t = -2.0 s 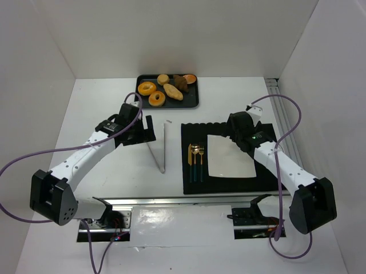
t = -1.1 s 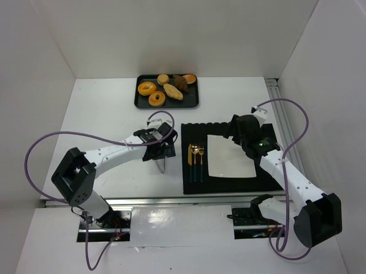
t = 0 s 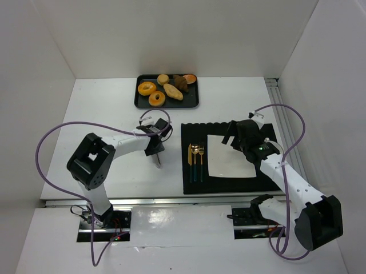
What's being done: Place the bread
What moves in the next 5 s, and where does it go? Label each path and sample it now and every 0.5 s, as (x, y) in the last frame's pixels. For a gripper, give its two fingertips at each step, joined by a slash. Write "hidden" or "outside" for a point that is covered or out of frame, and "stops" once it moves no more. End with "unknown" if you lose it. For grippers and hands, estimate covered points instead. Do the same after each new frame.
metal tongs: (154, 144) (144, 137) (140, 106) (141, 95) (146, 102) (146, 103) (147, 105) (147, 102) (155, 101) (194, 133) (217, 149)
orange bagel: (157, 99) (157, 99) (157, 99) (157, 99) (157, 99) (157, 99) (157, 99) (157, 94) (171, 93) (217, 132) (239, 153)
robot's left gripper: (151, 153)/(157, 150) (144, 143)/(147, 142) (133, 116)/(143, 114) (137, 101)/(144, 99) (139, 107)/(147, 106) (139, 109)/(147, 107) (142, 111)/(149, 108) (142, 108)/(147, 106) (144, 101)/(149, 100) (188, 137)/(193, 138) (208, 153)/(215, 156)
robot's right gripper: (226, 137)/(244, 144) (224, 137)/(241, 143) (223, 136)/(241, 143) (223, 136)/(241, 143) (221, 138)/(239, 144) (221, 137)/(239, 144) (221, 138)/(238, 144) (220, 138)/(238, 144) (224, 129)/(242, 136) (249, 108)/(269, 118) (251, 112)/(272, 122)

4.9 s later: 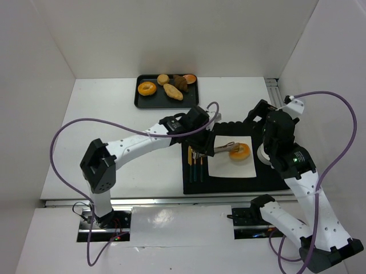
metal tongs: (216, 151) (220, 142) (173, 111) (158, 100) (162, 100) (169, 96) (191, 137) (196, 146) (190, 141) (160, 129) (148, 91)
oblong bread roll: (173, 92) (173, 92) (173, 92) (173, 92) (174, 91) (188, 86) (214, 134) (217, 142) stops
robot's left gripper: (208, 152)/(213, 155) (207, 144)/(216, 148) (150, 107)/(160, 104) (153, 108)/(160, 102) (160, 104)/(163, 102) (157, 96)/(160, 94) (183, 143)/(187, 144) (185, 148)/(193, 151) (182, 139)/(191, 143) (150, 137)/(161, 139) (142, 97)/(152, 95)
robot's right gripper: (251, 111)/(272, 122) (250, 112)/(271, 123) (246, 113)/(267, 123) (240, 116)/(260, 124) (239, 117)/(259, 125) (239, 117)/(259, 125) (243, 116)/(264, 125) (243, 116)/(263, 125) (242, 116)/(262, 125) (241, 116)/(261, 125) (239, 117)/(259, 125)

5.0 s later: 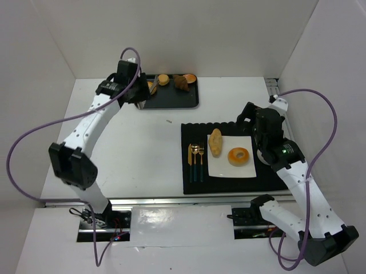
metal tongs: (148, 91) (155, 92) (160, 92) (162, 92) (166, 97) (187, 118) (201, 156) (201, 171) (189, 157) (162, 147) (152, 146)
small round bun: (163, 79) (163, 79) (163, 79) (164, 79) (170, 83) (205, 100) (225, 143) (225, 168) stops
robot's left gripper: (141, 99)/(151, 96) (153, 98)/(163, 96) (156, 100)/(166, 98) (158, 97)/(167, 95) (160, 99)/(163, 98) (181, 121)/(185, 122) (194, 163)/(197, 166) (189, 172)/(197, 177) (186, 164)/(195, 170) (144, 151)/(154, 151) (143, 142)/(161, 140)
robot's right gripper: (239, 117)/(259, 125) (235, 118)/(255, 125) (233, 119)/(252, 126) (231, 117)/(251, 124) (230, 117)/(249, 123) (240, 113)/(260, 122) (252, 112)/(273, 123) (252, 113)/(272, 124) (251, 114)/(271, 123) (244, 117)/(264, 125) (228, 124)/(248, 130)

